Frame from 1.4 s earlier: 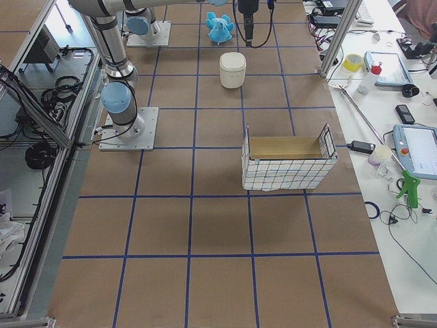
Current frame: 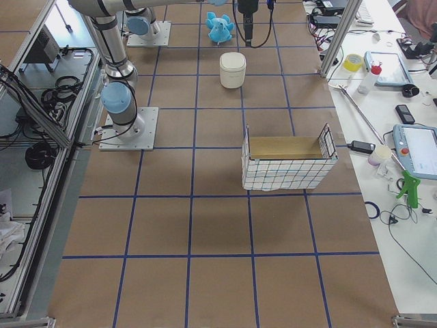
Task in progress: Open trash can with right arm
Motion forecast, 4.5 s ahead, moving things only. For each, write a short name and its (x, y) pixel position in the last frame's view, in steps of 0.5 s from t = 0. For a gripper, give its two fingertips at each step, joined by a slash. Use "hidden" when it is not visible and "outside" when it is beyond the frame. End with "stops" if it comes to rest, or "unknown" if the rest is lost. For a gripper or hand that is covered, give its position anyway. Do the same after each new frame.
black robot gripper: (249, 46)/(249, 45) (248, 48)/(248, 46) (247, 49)/(247, 47) (246, 49)/(246, 48) (240, 58)/(240, 56) (234, 66)/(234, 64) (237, 60)/(237, 59) (242, 52)/(242, 51) (246, 46)/(246, 44) (246, 46)/(246, 44)

